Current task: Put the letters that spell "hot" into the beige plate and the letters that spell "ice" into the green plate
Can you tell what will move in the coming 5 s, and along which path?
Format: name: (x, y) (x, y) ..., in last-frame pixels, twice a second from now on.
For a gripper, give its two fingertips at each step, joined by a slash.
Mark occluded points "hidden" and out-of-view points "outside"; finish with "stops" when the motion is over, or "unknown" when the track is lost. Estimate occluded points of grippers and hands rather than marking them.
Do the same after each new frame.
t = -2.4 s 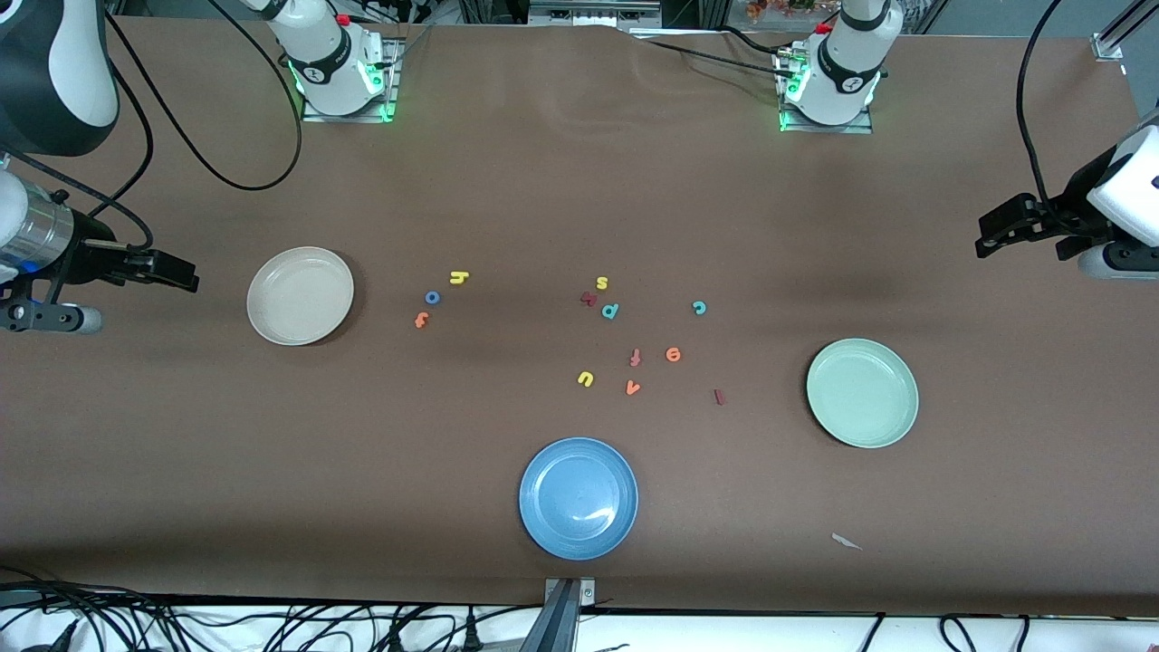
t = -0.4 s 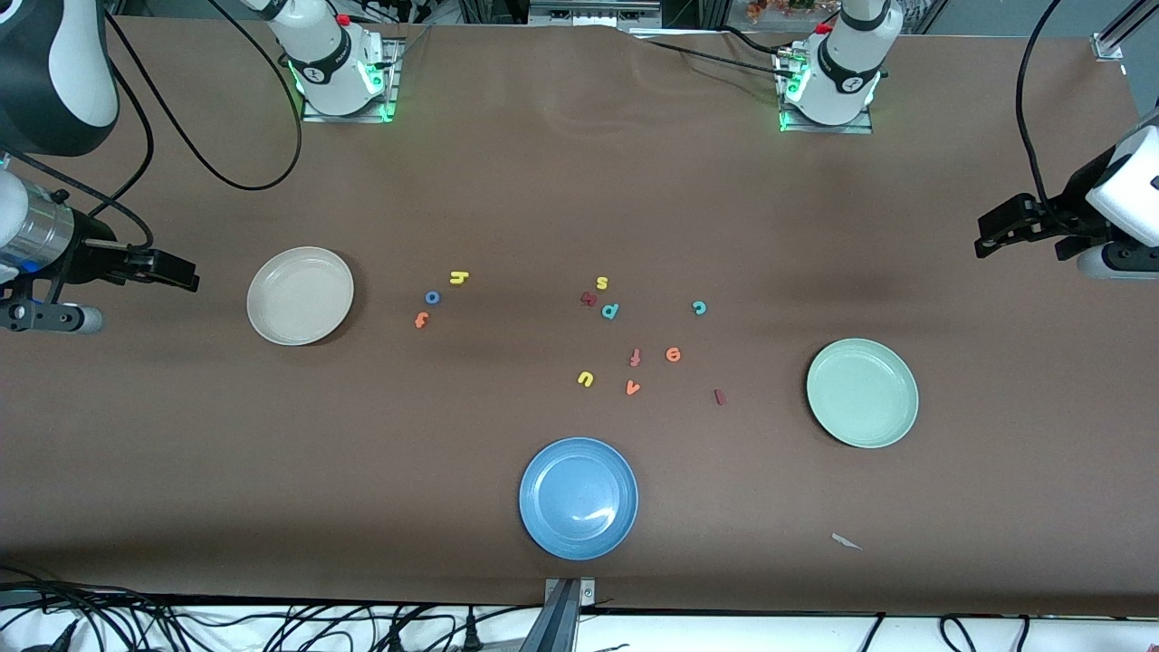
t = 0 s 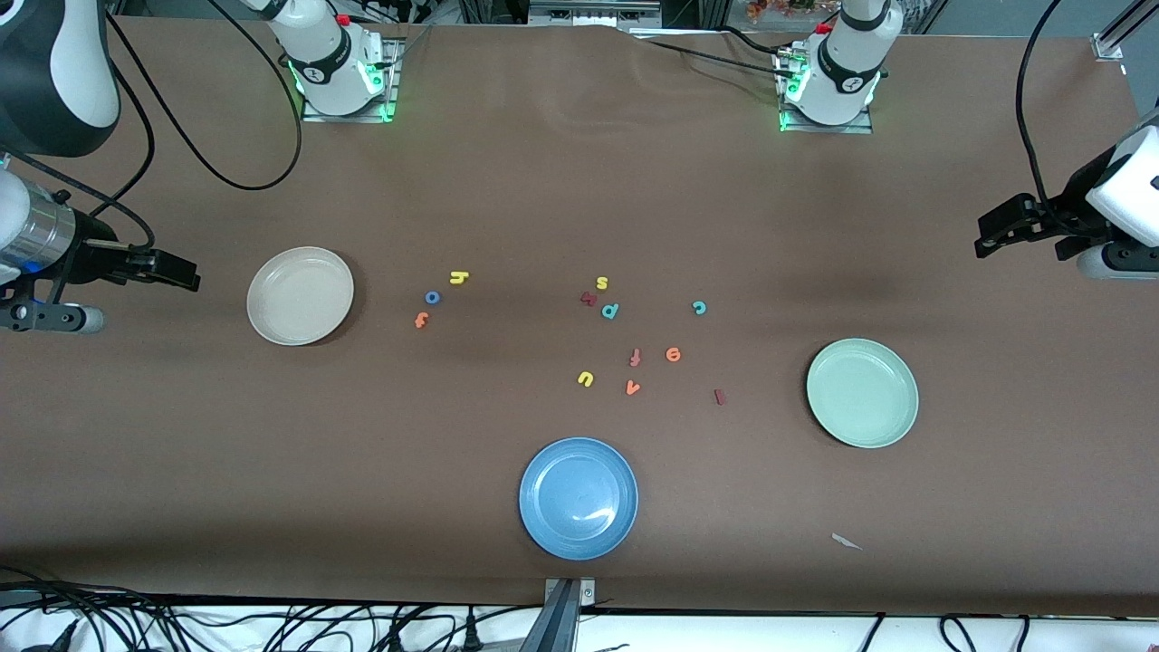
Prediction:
robot's left gripper: (979, 250)/(1053, 252) (978, 250)/(1052, 252) (941, 259)/(1013, 260) (834, 286)/(899, 284) (748, 303)/(804, 300) (693, 318)/(743, 312) (683, 314)/(728, 308) (682, 317)/(724, 309) (680, 316)/(717, 310) (681, 315)/(709, 311) (682, 314)/(707, 310)
robot's right gripper: (130, 279)/(195, 285) (153, 284)/(217, 288) (238, 295)/(297, 304) (297, 311)/(350, 324) (344, 304)/(392, 319) (376, 301)/(420, 315) (392, 310)/(434, 323) (400, 314)/(439, 324) (407, 318)/(438, 326) (416, 320)/(433, 325) (418, 321)/(431, 324)

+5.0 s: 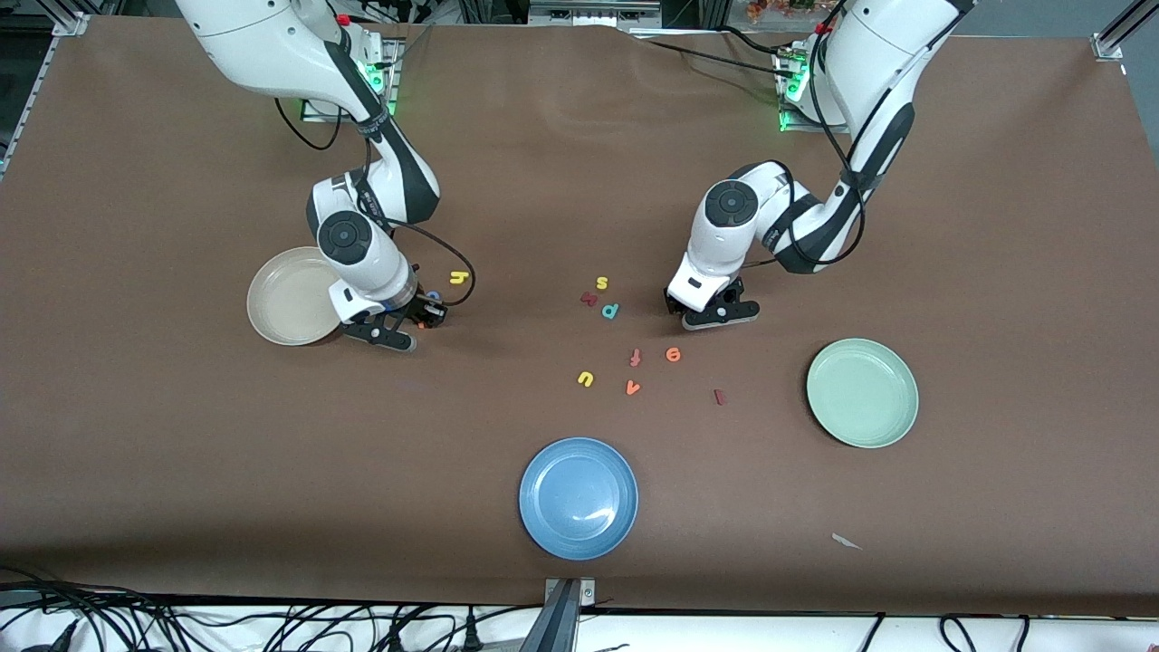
orange letter t: (422, 319) (422, 319) hidden hidden hidden hidden hidden (277, 302) stops
robot's left gripper: (682, 314)/(707, 310) (683, 312)/(706, 308) (686, 310)/(704, 307) (690, 309)/(704, 307) (693, 309)/(705, 307) (729, 327)/(743, 326) (798, 359)/(812, 361) (839, 367)/(854, 370) (833, 379)/(872, 389) (765, 367)/(815, 378) (706, 367)/(755, 366)
robot's right gripper: (418, 321)/(431, 324) (420, 322)/(428, 324) (396, 321)/(404, 324) (324, 317)/(333, 319) (273, 306)/(283, 307) (267, 301)/(286, 302) (295, 308)/(344, 312) (368, 298)/(416, 303) (389, 302)/(435, 305) (403, 303)/(444, 305) (410, 304)/(441, 305)

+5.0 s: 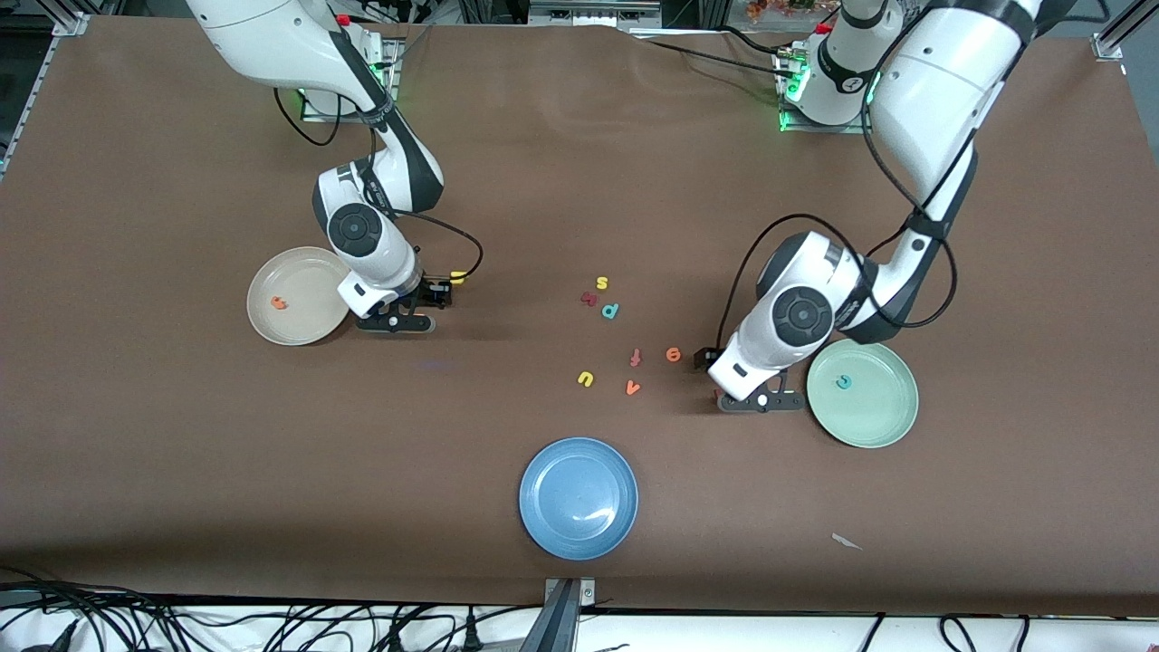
robot's left gripper: (707, 366)/(756, 365) (698, 388)/(745, 382) (695, 392)/(737, 387) (698, 392)/(730, 388) (707, 393)/(721, 391) (712, 393)/(717, 393) (766, 395)/(771, 396) (840, 397)/(846, 398) (845, 396)/(854, 398) (832, 390)/(873, 401) (739, 367)/(789, 370)
robot's right gripper: (410, 304)/(441, 305) (413, 303)/(444, 304) (418, 304)/(443, 304) (421, 304)/(442, 304) (424, 304)/(440, 304) (426, 304)/(439, 304) (426, 304)/(439, 304) (386, 306)/(400, 307) (297, 307)/(312, 307) (281, 299)/(303, 297) (298, 296)/(346, 298)

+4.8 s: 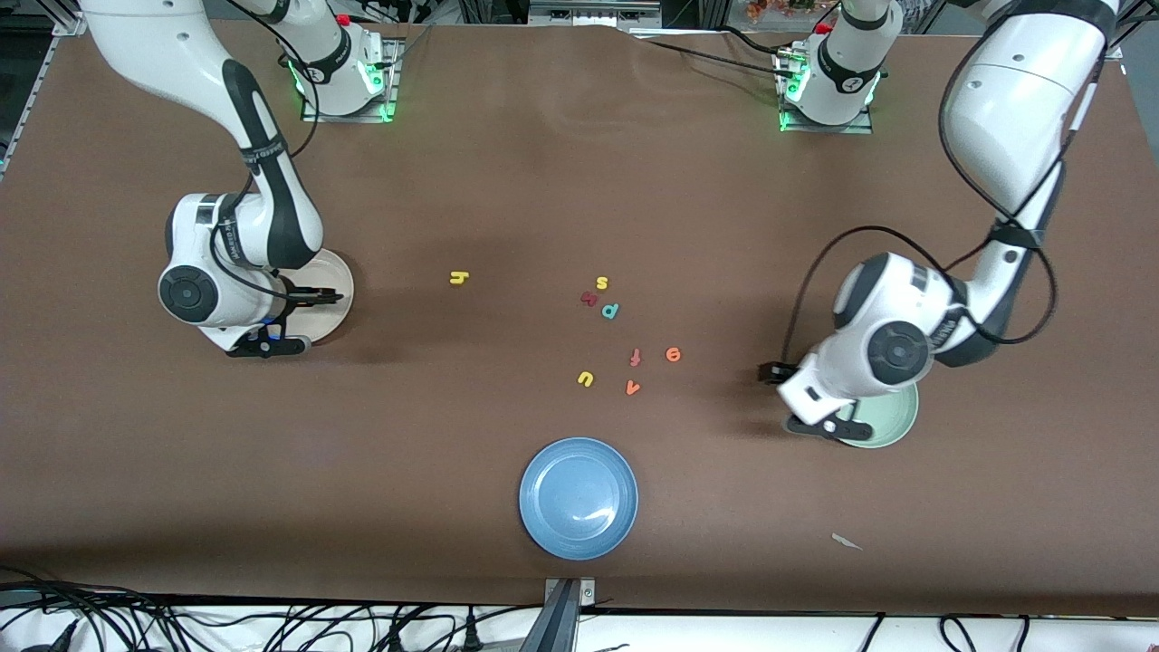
orange letter e: (674, 355) (674, 355) hidden hidden hidden hidden hidden hidden hidden hidden (853, 393)
robot's left gripper: (769, 378)/(819, 384) (690, 355)/(739, 352) (647, 341)/(692, 333) (650, 343)/(691, 337) (653, 346)/(687, 340) (659, 354)/(686, 349) (665, 353)/(681, 351) (686, 358)/(701, 356) (782, 380)/(797, 381) (842, 385)/(866, 392) (862, 386)/(914, 399)
robot's right gripper: (284, 300)/(327, 298) (351, 285)/(399, 292) (420, 271)/(461, 291) (436, 267)/(475, 282) (436, 272)/(469, 281) (440, 275)/(467, 282) (447, 278)/(462, 282) (447, 278)/(460, 281) (405, 288)/(420, 291) (314, 296)/(330, 297) (300, 294)/(319, 294)

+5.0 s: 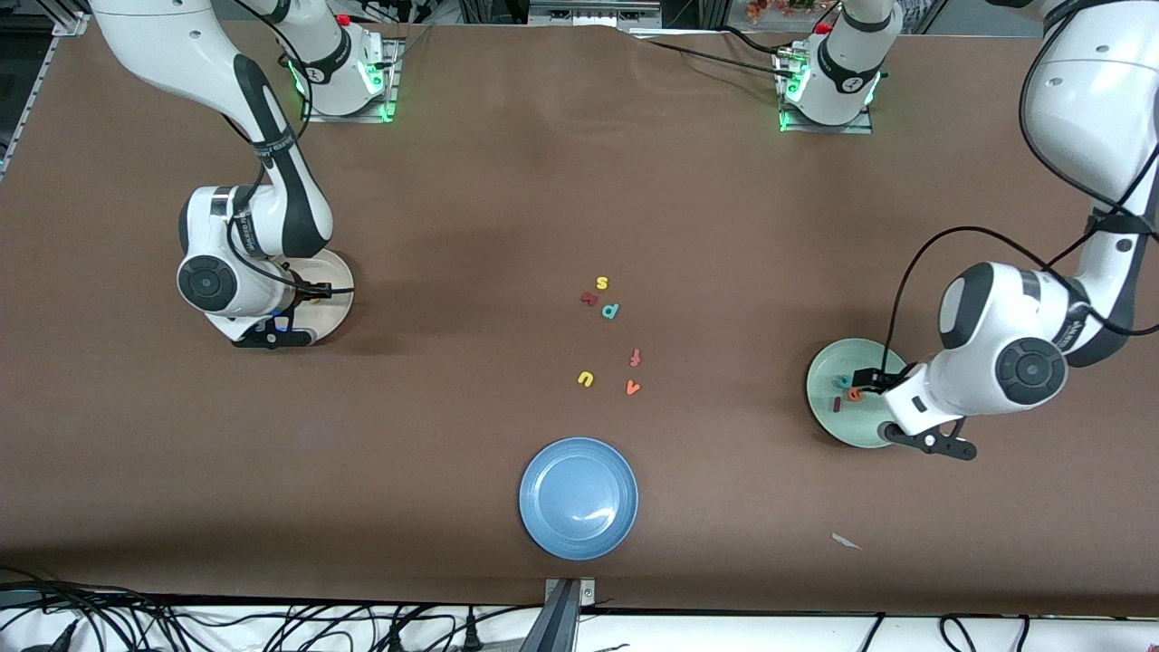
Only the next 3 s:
robot's left gripper: (861, 386)/(913, 399) (886, 371)/(940, 381) (894, 329)/(952, 337) (920, 283)/(987, 287) stops
robot's right gripper: (300, 293)/(319, 293) (257, 307)/(308, 307) (179, 286)/(239, 290) (141, 262)/(205, 268) stops

